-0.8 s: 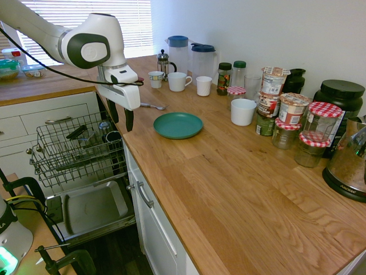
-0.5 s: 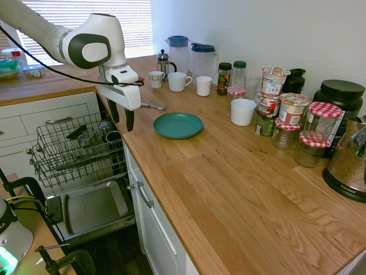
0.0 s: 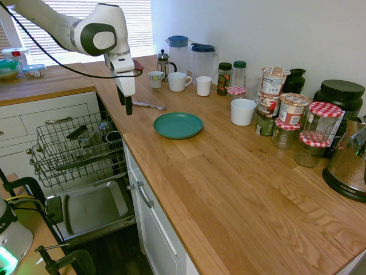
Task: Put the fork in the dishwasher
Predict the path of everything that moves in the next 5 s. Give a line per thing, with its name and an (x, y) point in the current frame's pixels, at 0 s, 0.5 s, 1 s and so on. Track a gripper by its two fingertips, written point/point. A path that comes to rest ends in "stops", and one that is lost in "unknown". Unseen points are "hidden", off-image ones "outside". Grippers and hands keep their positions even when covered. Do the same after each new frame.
silver fork: (148, 105) (148, 105) (148, 105) (148, 105) (148, 105) (148, 105) (148, 105) (147, 103) (144, 96) (141, 90) (125, 91)
gripper: (130, 113)/(124, 105) (137, 97)/(137, 88) (143, 96)/(147, 88) (142, 99)/(148, 91) (143, 104)/(150, 98) (144, 108)/(152, 102) (144, 109)/(152, 103) (146, 107)/(150, 104) (149, 106)/(150, 105) (146, 93)/(146, 93) (118, 85)/(118, 84)

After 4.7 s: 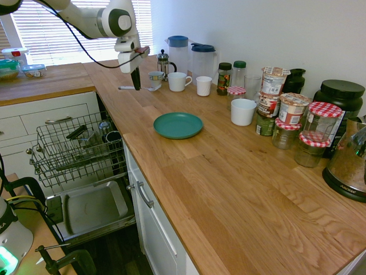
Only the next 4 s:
silver fork: (140, 88) (117, 92) (95, 96) (76, 104) (73, 126) (77, 140) (80, 149) (83, 155) (84, 157)
gripper: (138, 88)/(138, 87) (106, 86)/(106, 85) (83, 95)/(83, 95) (72, 102)/(72, 102) (69, 124)/(69, 123) (78, 140)/(78, 140) (79, 148)/(79, 147) (81, 155)/(81, 154) (83, 157)/(83, 156)

